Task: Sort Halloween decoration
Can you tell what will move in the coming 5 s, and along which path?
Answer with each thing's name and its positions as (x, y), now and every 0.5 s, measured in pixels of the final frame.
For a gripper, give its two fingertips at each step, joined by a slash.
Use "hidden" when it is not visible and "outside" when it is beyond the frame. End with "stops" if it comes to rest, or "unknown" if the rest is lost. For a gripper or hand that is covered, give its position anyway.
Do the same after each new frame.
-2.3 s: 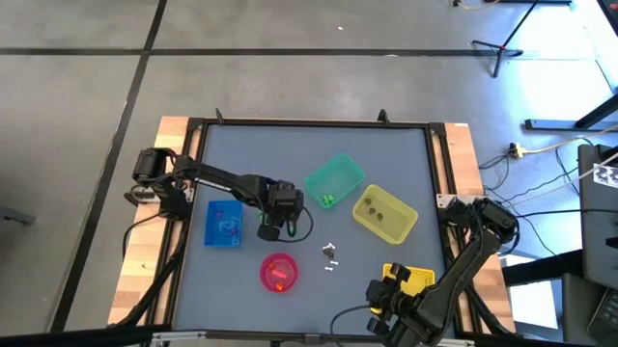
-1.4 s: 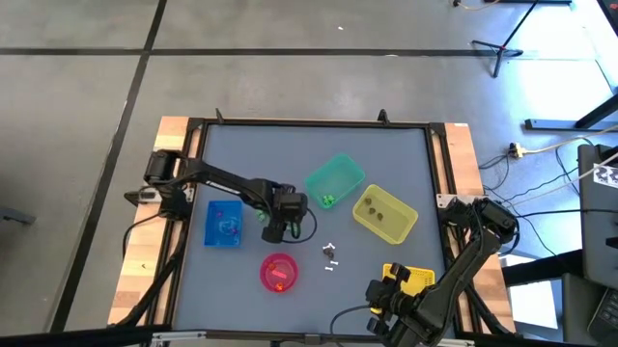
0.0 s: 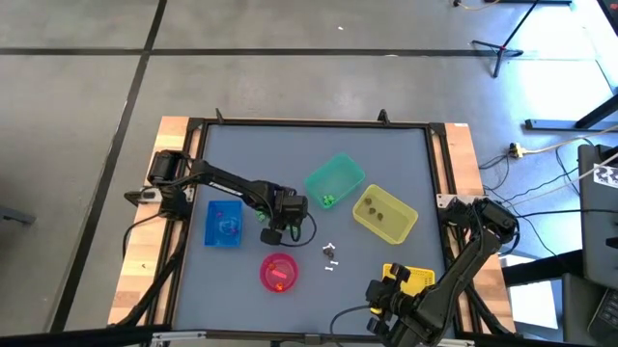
robot's left gripper: (287, 218)/(286, 222) (286, 219)/(286, 220) (287, 215)/(287, 215) (285, 214)/(285, 214) (280, 213)/(280, 213) (277, 209)/(277, 209) (241, 202)/(241, 202) (225, 205)/(225, 205) (225, 204)/(225, 204) (226, 197)/(226, 206) (232, 197)/(232, 207)

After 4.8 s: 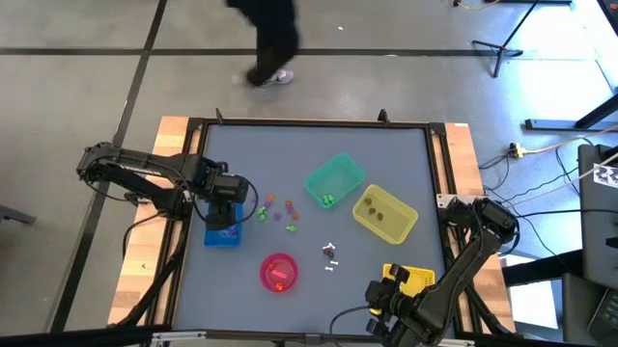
robot's right gripper: (367, 296)/(371, 286) (350, 275)/(358, 262) (325, 253)/(337, 243) (325, 257)/(337, 247) (324, 259)/(336, 249) (326, 260)/(336, 252) (327, 259)/(332, 254) (328, 258)/(332, 255) (328, 256)/(332, 252) (344, 237)/(348, 233) (360, 226)/(363, 221)

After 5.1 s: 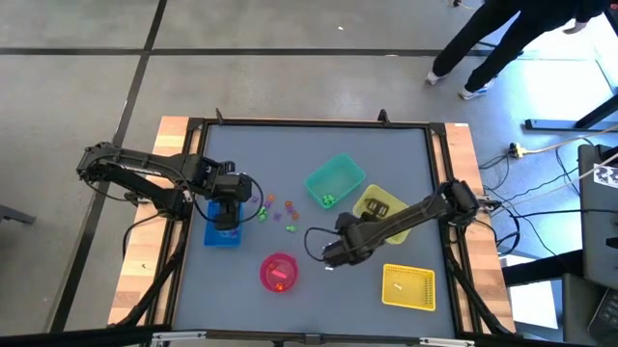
robot's left gripper: (239, 196)/(240, 206) (249, 198)/(250, 208) (265, 203)/(264, 214) (276, 220)/(274, 229) (280, 217)/(279, 227) stops
robot's right gripper: (367, 224)/(369, 220) (377, 214)/(380, 210) (376, 217)/(381, 208) (375, 223)/(382, 212) (345, 269)/(349, 255) (333, 275)/(335, 261) (332, 269)/(333, 256) (338, 268)/(338, 255) (337, 269)/(337, 256) stops

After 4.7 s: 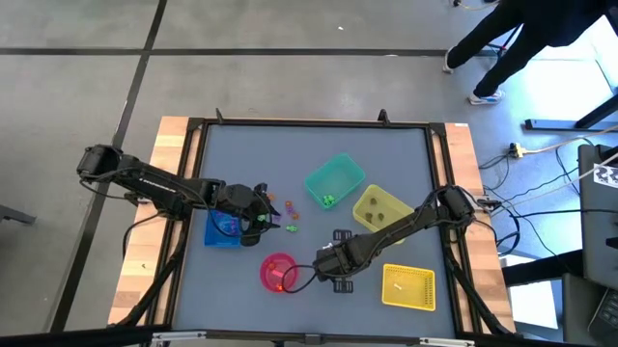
robot's right gripper: (337, 265)/(337, 259) (337, 264)/(337, 261) (337, 263)/(337, 262) (336, 265)/(336, 263) (345, 275)/(345, 273) (382, 279)/(383, 278) (399, 289)/(400, 287) (403, 288)/(406, 280) (395, 286)/(400, 274) (331, 277)/(334, 265) (326, 266)/(330, 254)

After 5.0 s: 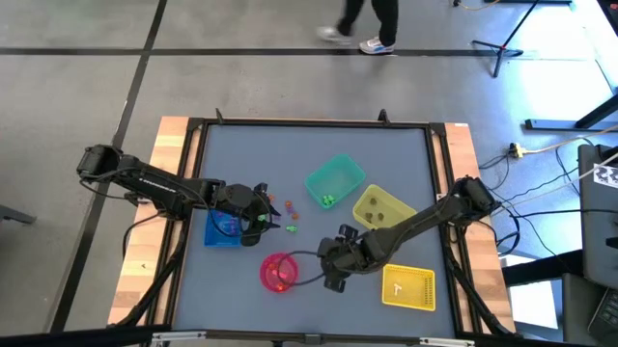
robot's right gripper: (326, 266)/(330, 254) (329, 267)/(332, 256) (328, 273)/(330, 262) (331, 275)/(333, 265) (332, 272)/(333, 266) (332, 273)/(333, 267) (332, 273)/(333, 267) (333, 271)/(333, 270) (332, 275)/(332, 274) (348, 283)/(348, 282) (393, 285)/(393, 285)

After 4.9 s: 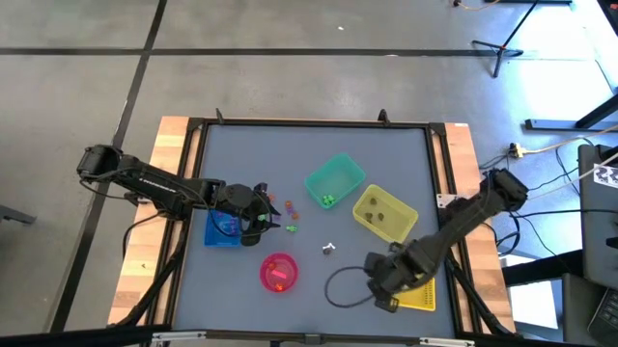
robot's left gripper: (282, 217)/(280, 227) (282, 217)/(280, 227) (282, 216)/(281, 225) (291, 218)/(289, 228) (306, 222)/(304, 232) (297, 230)/(295, 239) (292, 224)/(291, 233) stops
robot's right gripper: (385, 285)/(385, 284) (402, 292)/(403, 289) (401, 295)/(406, 285) (400, 296)/(405, 285) (400, 296)/(404, 286) (394, 293)/(398, 283) stops

